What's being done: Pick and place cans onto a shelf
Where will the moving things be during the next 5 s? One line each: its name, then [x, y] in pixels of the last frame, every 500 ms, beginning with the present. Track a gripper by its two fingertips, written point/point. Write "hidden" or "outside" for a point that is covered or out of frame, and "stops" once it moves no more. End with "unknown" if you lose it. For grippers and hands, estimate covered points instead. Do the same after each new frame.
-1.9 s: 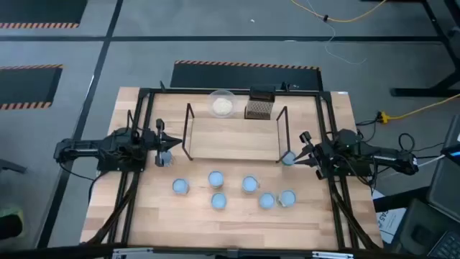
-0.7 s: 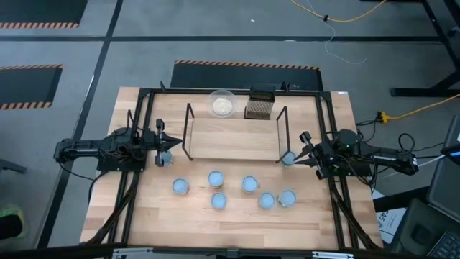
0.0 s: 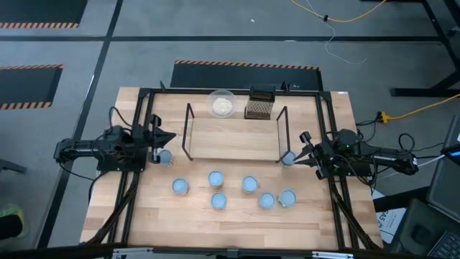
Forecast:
can with light blue lid and yellow-green label: [216, 180] [216, 180] [216, 180] [216, 180] [216, 180] [216, 180] [216, 179] [216, 178] [215, 178] [218, 179] [226, 169]
robot's left gripper: [176, 135]/[176, 135] [172, 130]/[171, 135] [200, 147]/[199, 152] [229, 167]/[228, 172] [227, 183]/[226, 188] [224, 187]/[223, 192] [217, 181]/[217, 186] [215, 182]/[214, 186] [215, 184]/[215, 184] [216, 184]/[216, 185] [228, 179]/[228, 179]

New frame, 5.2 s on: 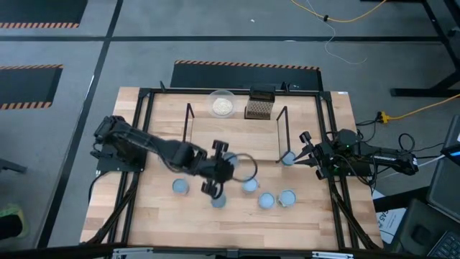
can with light blue lid and yellow-green label: [230, 162] hidden hidden hidden hidden hidden [211, 122] [211, 121] [211, 121] [211, 121] hidden
robot's left gripper: [229, 168]/[229, 168] [216, 142]/[216, 142] [215, 125]/[215, 125] [215, 125]/[215, 125] [212, 126]/[212, 126] [211, 125]/[210, 127] [211, 125]/[211, 127] [212, 124]/[211, 127] [211, 123]/[211, 126] [212, 123]/[211, 126] [222, 131]/[222, 134]

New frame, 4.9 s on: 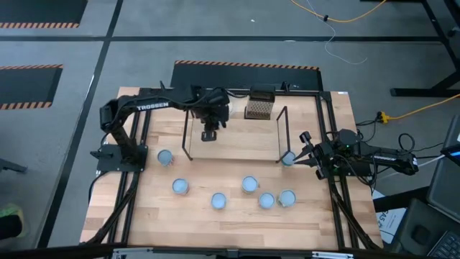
can with light blue lid: [218, 201] [218, 201] hidden hidden [218, 201] [218, 200] [217, 199] [218, 198] [229, 185] [238, 160] hidden
robot's left gripper: [219, 127]/[219, 130] [220, 171]/[220, 174] [226, 204]/[228, 208] [225, 215]/[226, 220] [221, 207]/[221, 212] [219, 205]/[220, 211] [218, 204]/[219, 209] [219, 205]/[219, 205] [231, 199]/[231, 199] [237, 165]/[237, 165] [233, 156]/[233, 156]

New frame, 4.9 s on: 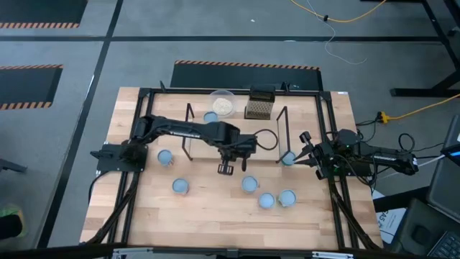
robot's left gripper: [233, 157]/[233, 157] [232, 153]/[232, 153] [231, 152]/[231, 154] [231, 151]/[231, 154] [230, 149]/[230, 153] [208, 182]/[209, 186] [188, 195]/[191, 197] [184, 187]/[187, 189] [182, 184]/[185, 186] [185, 187]/[185, 187] [208, 195]/[208, 196]

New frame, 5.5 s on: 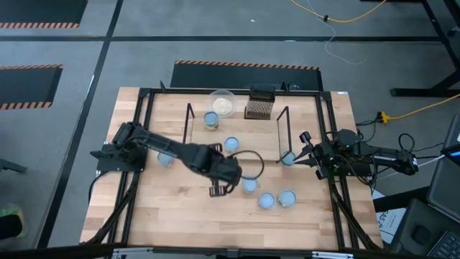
robot's left gripper: [223, 172]/[223, 172] [213, 151]/[213, 151] [213, 151]/[213, 151] [214, 152]/[214, 152] [214, 152]/[214, 152] [214, 149]/[214, 151] [214, 149]/[214, 153] [212, 156]/[212, 161] [209, 170]/[210, 174] [221, 190]/[221, 195] [224, 196]/[224, 201]
robot's right gripper: [294, 163]/[293, 160] [294, 163]/[293, 160] [294, 163]/[293, 160] [294, 163]/[293, 160] [294, 163]/[293, 160] [294, 163]/[293, 160] [294, 163]/[293, 160] [294, 163]/[293, 160] [295, 162]/[294, 159] [305, 161]/[300, 152] [297, 158]/[292, 149]

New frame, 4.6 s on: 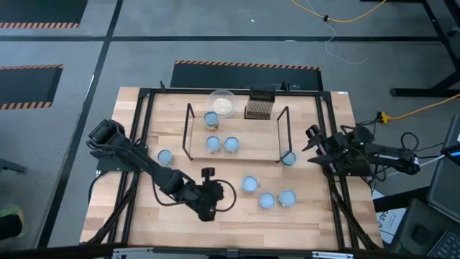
can with light blue lid and pale label: [249, 185] [249, 185] [249, 185] [249, 185] [249, 185] [248, 185] [247, 185] [246, 185] [246, 184] [247, 182] [244, 155]
robot's left gripper: [224, 192]/[224, 197] [223, 199]/[223, 203] [220, 205]/[219, 210] stops
robot's right gripper: [307, 160]/[302, 150] [291, 163]/[285, 154] [269, 193]/[263, 184] [255, 193]/[251, 184] [251, 196]/[247, 188] [248, 196]/[246, 190] [247, 192]/[246, 189] [247, 191]/[246, 190] [248, 191]/[247, 191] [250, 189]/[250, 188] [246, 162]/[246, 162]

